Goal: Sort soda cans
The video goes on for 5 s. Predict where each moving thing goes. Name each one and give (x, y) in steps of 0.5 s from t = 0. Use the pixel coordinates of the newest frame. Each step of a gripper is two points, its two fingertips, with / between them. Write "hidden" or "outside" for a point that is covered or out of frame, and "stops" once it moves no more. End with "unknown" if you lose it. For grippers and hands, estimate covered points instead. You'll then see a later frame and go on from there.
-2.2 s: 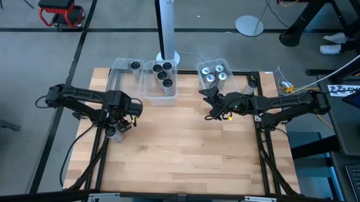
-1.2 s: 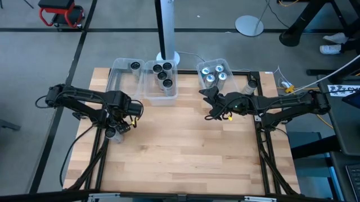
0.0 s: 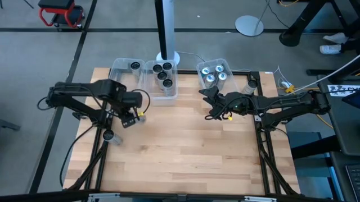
silver can with black top: (137, 117) (135, 93) (133, 76) (131, 75) (130, 80) (132, 79) (133, 78) (132, 78) (132, 78) (132, 78) hidden
robot's left gripper: (127, 111)/(131, 119) (130, 86)/(135, 94) (118, 70)/(125, 76) (123, 74)/(129, 80) (126, 76)/(131, 82) (130, 73)/(135, 81) (134, 71)/(139, 79) (132, 71)/(137, 80) (132, 64)/(138, 73) (132, 61)/(139, 71) (150, 80)/(152, 93)

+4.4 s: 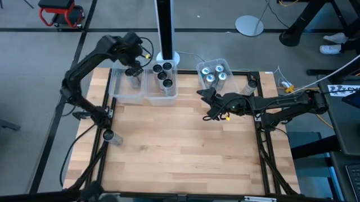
robot's left gripper: (130, 59)/(137, 68) (146, 79)/(148, 91) (151, 91)/(154, 103) (138, 113)/(142, 125) (122, 125)/(127, 136) (109, 128)/(115, 139) (108, 129)/(114, 139) (111, 128)/(116, 138) (108, 127)/(115, 140) (104, 128)/(111, 141) (105, 130)/(112, 142)

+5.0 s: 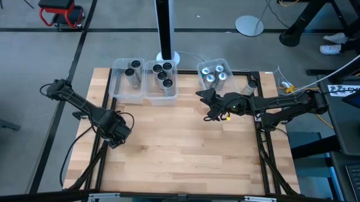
silver can with black top: hidden hidden hidden (138, 89) (134, 77) (133, 77) (132, 80) (134, 85) (136, 87) stops
robot's left gripper: (105, 130)/(112, 142) (106, 132)/(111, 140) (124, 114)/(128, 122) (125, 82)/(131, 89) (125, 75)/(131, 81) (124, 76)/(130, 82) (122, 83)/(128, 89) (124, 86)/(129, 93) (129, 87)/(134, 94) (130, 83)/(135, 92) (129, 72)/(135, 81)

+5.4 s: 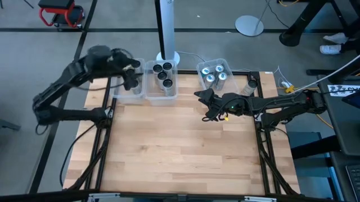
robot's left gripper: (138, 62)/(143, 73) (153, 82)/(154, 95) (156, 89)/(157, 101) stops
robot's right gripper: (198, 99)/(194, 93) (203, 90)/(200, 82) (228, 75)/(227, 61) (246, 84)/(247, 71) (250, 88)/(251, 75) (251, 90)/(251, 77) (253, 90)/(253, 78) (252, 92)/(251, 81) (252, 91)/(251, 83) (255, 85)/(254, 76) (252, 68)/(252, 58)

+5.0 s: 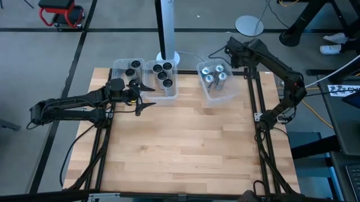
silver can with black top: hidden hidden (192, 90) hidden hidden hidden hidden hidden hidden hidden (177, 121)
robot's left gripper: (156, 91)/(156, 103) (156, 91)/(156, 103) (156, 91)/(156, 103) (156, 94)/(156, 106) (156, 94)/(156, 106) (156, 94)/(156, 106) (156, 94)/(156, 106) (156, 94)/(156, 106) (156, 94)/(156, 106) (156, 94)/(156, 106) (162, 102)/(160, 114)
robot's right gripper: (252, 68)/(252, 58) (237, 59)/(236, 48) (209, 80)/(203, 72) (193, 106)/(184, 102) (192, 113)/(183, 111) (191, 115)/(181, 114) (189, 116)/(179, 115) (187, 118)/(176, 116) (184, 118)/(172, 116) (184, 114)/(171, 112) (200, 106)/(189, 101)

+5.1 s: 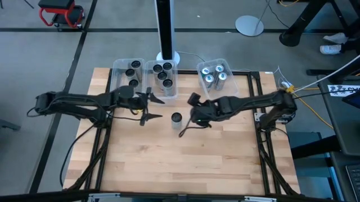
silver can with black top: (177, 121) (177, 121) (177, 121) (177, 121) (175, 115) (155, 90) (133, 73) (124, 74) (121, 80) (121, 84) (121, 86)
robot's left gripper: (164, 104)/(162, 116) (178, 108)/(177, 119) (180, 112)/(179, 124) (181, 113)/(180, 124) (179, 112)/(179, 121) (159, 81)/(163, 91) (128, 62)/(137, 68) (119, 64)/(128, 68) (117, 73)/(127, 77) (119, 81)/(128, 84) (119, 82)/(129, 85)
robot's right gripper: (203, 105)/(192, 99) (208, 105)/(201, 98) stops

